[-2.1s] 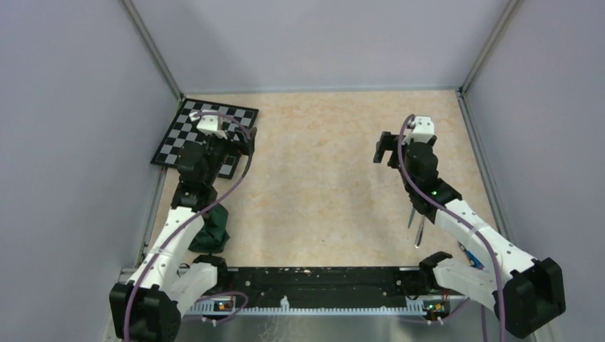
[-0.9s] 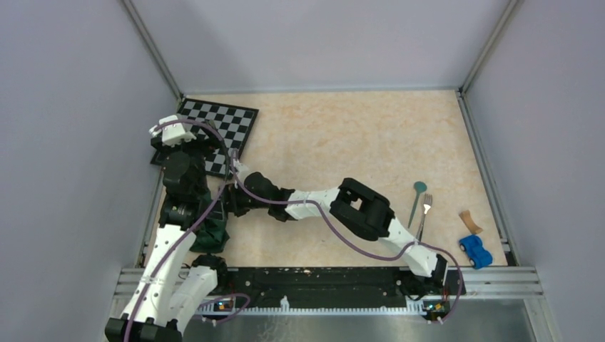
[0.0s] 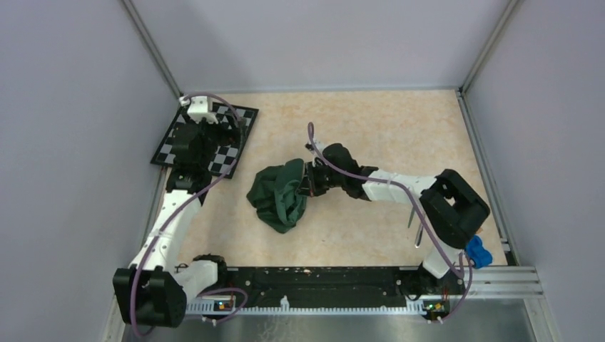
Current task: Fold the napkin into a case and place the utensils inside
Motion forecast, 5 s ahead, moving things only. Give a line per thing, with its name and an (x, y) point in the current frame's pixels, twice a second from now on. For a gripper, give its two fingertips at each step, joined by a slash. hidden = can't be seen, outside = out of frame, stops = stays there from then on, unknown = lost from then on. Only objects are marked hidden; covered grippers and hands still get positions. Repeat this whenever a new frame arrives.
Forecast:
dark green cloth napkin: (279, 195) (284, 198) (289, 202) (289, 202) (289, 202) (292, 205) (297, 212) (299, 217) (300, 218) (306, 215) (337, 212)
robot's left gripper: (217, 118)/(243, 118) (235, 123)/(258, 122) (244, 170)/(264, 161) (256, 212)/(274, 201) (255, 191)/(274, 182) (268, 193)/(275, 190) (273, 202)/(273, 202) (273, 201)/(273, 201) (275, 201)/(275, 201) (277, 201)/(277, 201) (298, 208)/(317, 212)
robot's right gripper: (296, 193)/(296, 193) (323, 188)/(338, 184) (287, 175)/(302, 171) (304, 181)/(304, 181) (330, 157)/(330, 157) (299, 183)/(313, 178) (302, 191)/(315, 185) (315, 202)/(332, 195) (310, 206)/(329, 204) (334, 190)/(334, 190) (365, 162)/(365, 162)

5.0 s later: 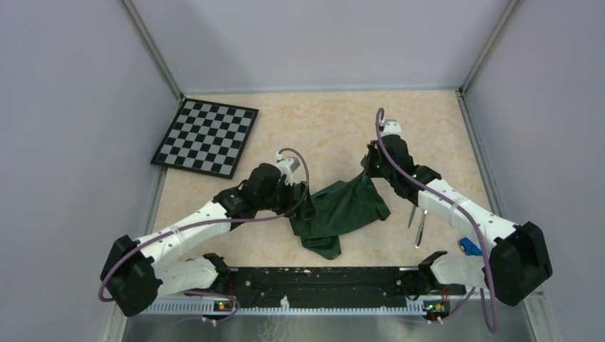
dark green cloth napkin: (337, 212) (336, 207) (328, 184) (325, 169) (318, 180) (324, 185) (324, 182) (325, 179) stops
robot's left gripper: (297, 208)/(317, 212) (280, 214)/(298, 212) (283, 173)/(283, 173) (233, 146)/(233, 146) (258, 125)/(277, 122) (261, 166)/(284, 164) (267, 204)/(288, 201) (240, 211)/(260, 198) (272, 196)/(284, 186) (246, 179)/(266, 168) (282, 186)/(296, 185)
robot's right gripper: (365, 162)/(365, 162) (371, 164)/(371, 164) (373, 142)/(373, 142) (414, 121)/(414, 121) (386, 119)/(405, 121) (354, 160)/(371, 162) (361, 177)/(378, 180) (361, 153)/(377, 157) (360, 159)/(375, 162) (352, 185)/(368, 185) (356, 197)/(371, 198)

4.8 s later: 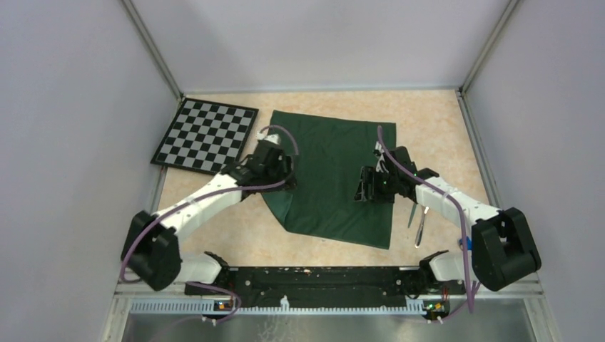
robot's left gripper: (275, 186)/(295, 183) (282, 193)/(293, 193) (281, 194)/(287, 194) (239, 217)/(246, 214) (242, 222)/(262, 208) (246, 220)/(269, 208) (242, 220)/(263, 208) (240, 221)/(261, 207) (240, 229)/(261, 214) (245, 235)/(257, 226) (250, 233)/(261, 223)
robot's right gripper: (355, 200)/(370, 201) (356, 193)/(372, 195) (358, 197)/(374, 200) (364, 188)/(380, 193) (365, 180)/(389, 182) (386, 215)/(401, 224) (390, 223)/(402, 233) (392, 226)/(398, 230) (393, 226)/(393, 226) (392, 222)/(392, 222) (391, 218)/(391, 218)

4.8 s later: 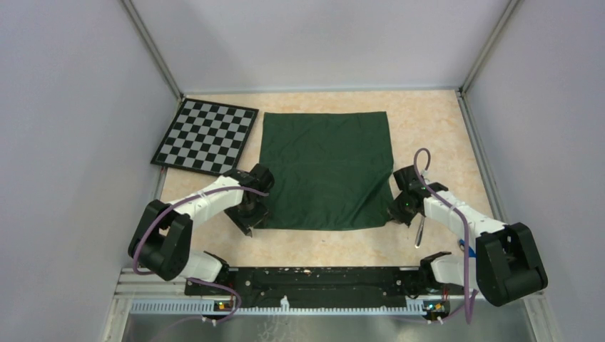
dark green cloth napkin: (326, 172) (326, 172) (326, 172) (326, 171) (324, 169) (319, 178) (314, 188) (327, 174) (331, 159) (332, 168) (332, 177)
robot's left gripper: (251, 235)/(262, 225) (249, 232)/(260, 223) (251, 231)/(260, 224) (257, 226)/(257, 226) (258, 198)/(258, 198) (206, 158)/(206, 158) (241, 88)/(241, 88) (268, 114)/(268, 114) (276, 119)/(276, 119) (275, 176)/(275, 176) (273, 194)/(273, 194)
robot's right gripper: (391, 219)/(391, 219) (390, 217)/(390, 217) (390, 217)/(390, 217) (390, 217)/(390, 217) (388, 207)/(388, 207) (421, 176)/(421, 176) (414, 109)/(414, 109) (390, 111)/(390, 111) (382, 113)/(382, 113) (396, 162)/(396, 162) (396, 186)/(396, 186)

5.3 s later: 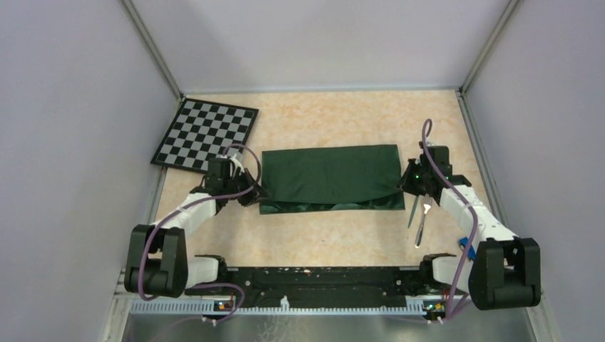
dark green cloth napkin: (332, 179) (331, 182) (331, 183) (330, 185) (329, 185) (329, 185) (329, 185) (328, 185) (323, 189) stops
robot's left gripper: (271, 196)/(271, 196) (270, 207)/(270, 207) (268, 202)/(268, 202) (269, 214)/(269, 214) (270, 214)/(270, 214) (269, 215)/(271, 214) (260, 204)/(270, 195) (269, 217)/(279, 207) (261, 190)/(277, 178) (265, 161)/(279, 149) (258, 159)/(274, 148)
robot's right gripper: (397, 187)/(397, 187) (396, 197)/(396, 197) (398, 189)/(398, 189) (396, 197)/(396, 197) (395, 199)/(395, 199) (394, 198)/(396, 198) (389, 175)/(401, 180) (385, 194)/(396, 199) (373, 155)/(387, 161) (358, 141)/(367, 147) (365, 143)/(375, 147)

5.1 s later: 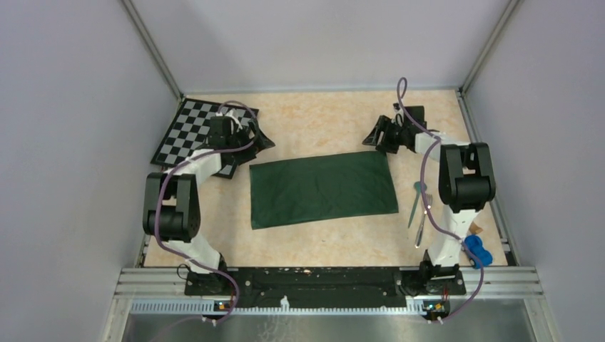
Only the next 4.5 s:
robot's left gripper: (257, 155)/(273, 144) (258, 167)/(275, 155) (252, 168)/(269, 156) (257, 158)/(273, 146) (251, 162)/(268, 150) (271, 173)/(289, 164) (258, 208)/(277, 197) (259, 194)/(278, 186) (264, 192)/(282, 187) (266, 196)/(283, 191)
robot's right gripper: (363, 143)/(374, 148) (361, 147)/(373, 151) (370, 149)/(382, 153) (359, 145)/(370, 150) (365, 147)/(377, 151) (359, 168)/(373, 171) (370, 188)/(384, 193) (385, 168)/(404, 171) (390, 179)/(405, 181) (389, 183)/(402, 184)

